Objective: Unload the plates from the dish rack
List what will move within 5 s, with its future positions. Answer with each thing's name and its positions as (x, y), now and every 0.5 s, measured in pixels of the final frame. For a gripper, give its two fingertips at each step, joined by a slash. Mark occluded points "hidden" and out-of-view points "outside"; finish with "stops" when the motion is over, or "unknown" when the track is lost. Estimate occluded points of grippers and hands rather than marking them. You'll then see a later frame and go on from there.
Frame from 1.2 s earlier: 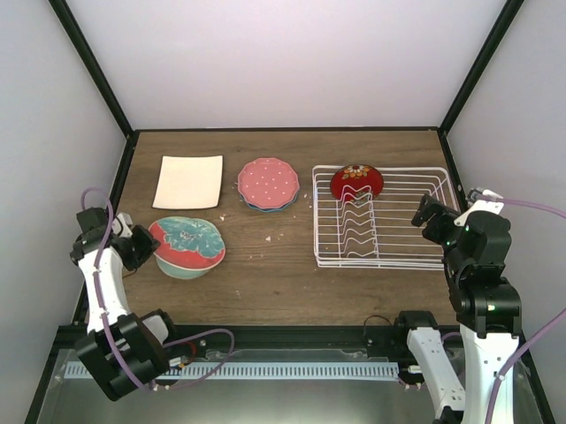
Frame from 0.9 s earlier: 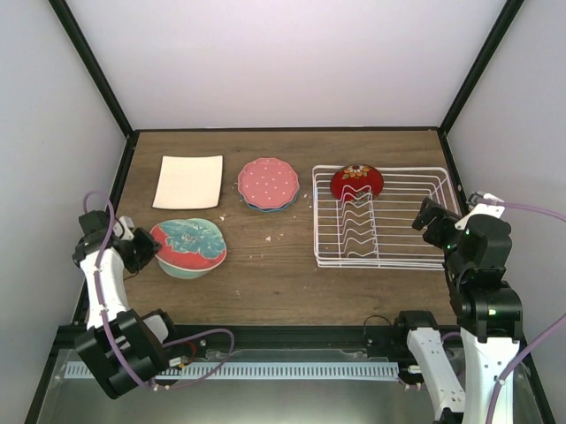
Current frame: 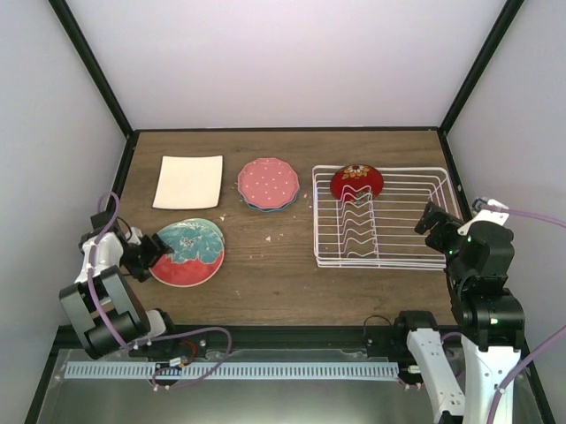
dark red floral plate: (356, 183) (356, 183) (356, 183) (356, 183) (356, 183) (356, 183) (356, 183) (356, 183) (356, 183) (362, 172) (358, 147)
robot's left gripper: (157, 269)/(173, 250) (156, 265)/(176, 245) (159, 260)/(181, 240) (155, 259)/(178, 238) (129, 226)/(154, 206) (254, 102)/(275, 112) (334, 142)/(347, 164) (347, 147)/(358, 169) (352, 162)/(355, 167) (355, 156)/(356, 157) (346, 116)/(347, 117)
robot's right gripper: (430, 203)/(469, 222) (433, 207)/(470, 227) (433, 210)/(470, 231) (434, 213)/(471, 235) (434, 214)/(470, 235) (432, 209)/(468, 230) (430, 209)/(466, 230) (430, 212)/(465, 233) stops

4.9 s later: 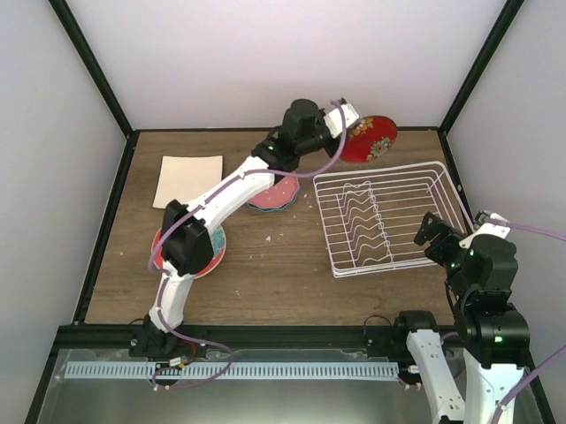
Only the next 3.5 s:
dark red floral plate: (367, 140) (296, 196) (266, 237) (268, 252) stops
robot's left gripper: (353, 121)/(353, 122) (247, 155)/(248, 155) (246, 230)/(247, 230) (252, 240)/(255, 240) (246, 242)/(260, 240) (239, 226)/(264, 226) (227, 203)/(255, 208) (207, 204)/(237, 209)
robot's right gripper: (428, 214)/(463, 235) (428, 215)/(464, 235) (426, 213)/(462, 233) (432, 214)/(468, 234) (433, 214)/(471, 234) (428, 213)/(464, 233) (415, 211)/(450, 229) (398, 219)/(432, 233)

